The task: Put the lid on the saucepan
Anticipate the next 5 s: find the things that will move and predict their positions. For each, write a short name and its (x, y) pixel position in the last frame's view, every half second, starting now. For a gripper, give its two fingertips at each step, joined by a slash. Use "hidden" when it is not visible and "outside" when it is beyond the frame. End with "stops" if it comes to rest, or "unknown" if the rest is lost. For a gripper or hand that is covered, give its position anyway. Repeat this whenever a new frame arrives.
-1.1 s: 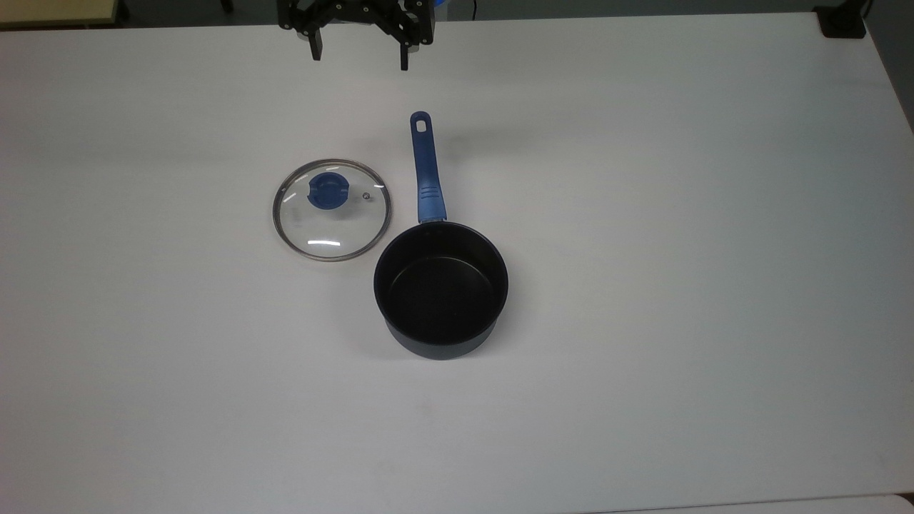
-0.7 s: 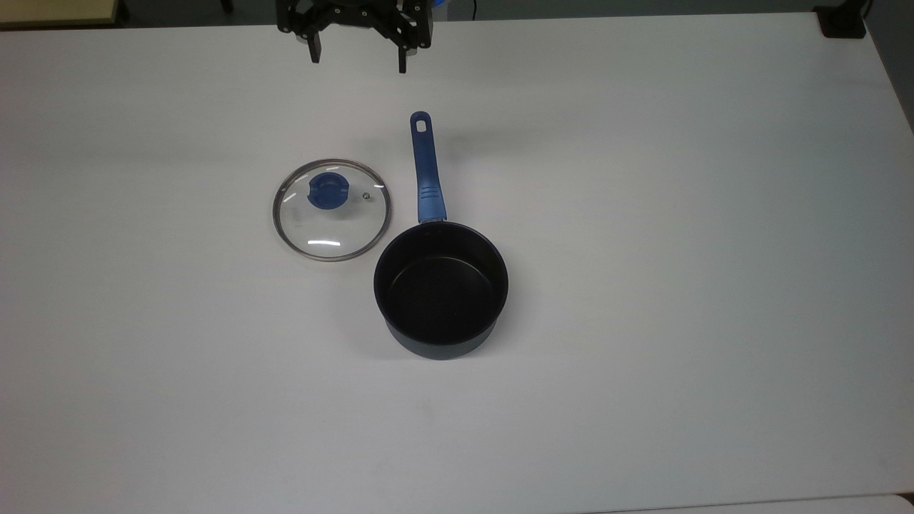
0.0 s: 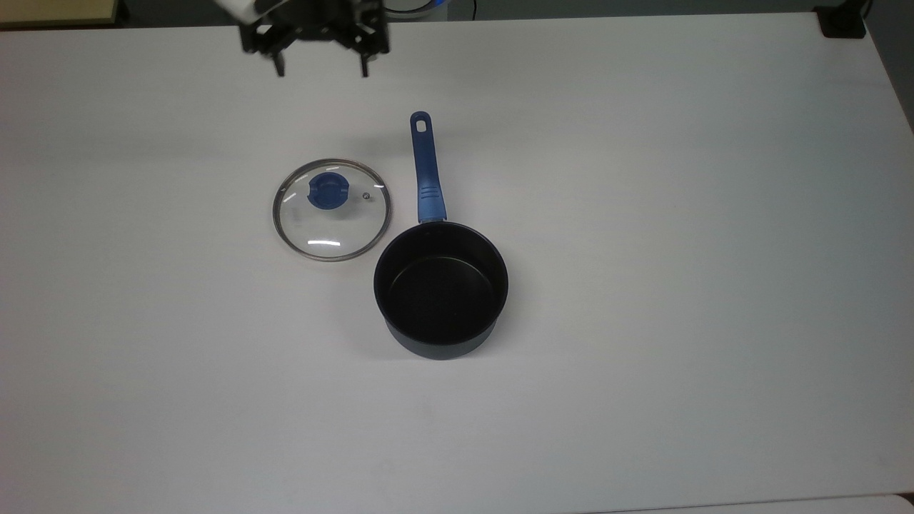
glass lid with blue knob: (331, 208) (331, 208) (331, 208) (331, 208) (331, 208) (310, 210) (330, 226) (421, 260) (435, 280) stops
gripper: (281, 76)/(366, 76) (266, 134)/(341, 134) (276, 185)/(344, 185) (287, 194)/(352, 196) (307, 196)/(351, 198) (283, 197)/(330, 201) (299, 208)/(352, 212) (391, 241)/(446, 239) (406, 263)/(461, 263) (413, 266)/(466, 267) (390, 267)/(470, 270)

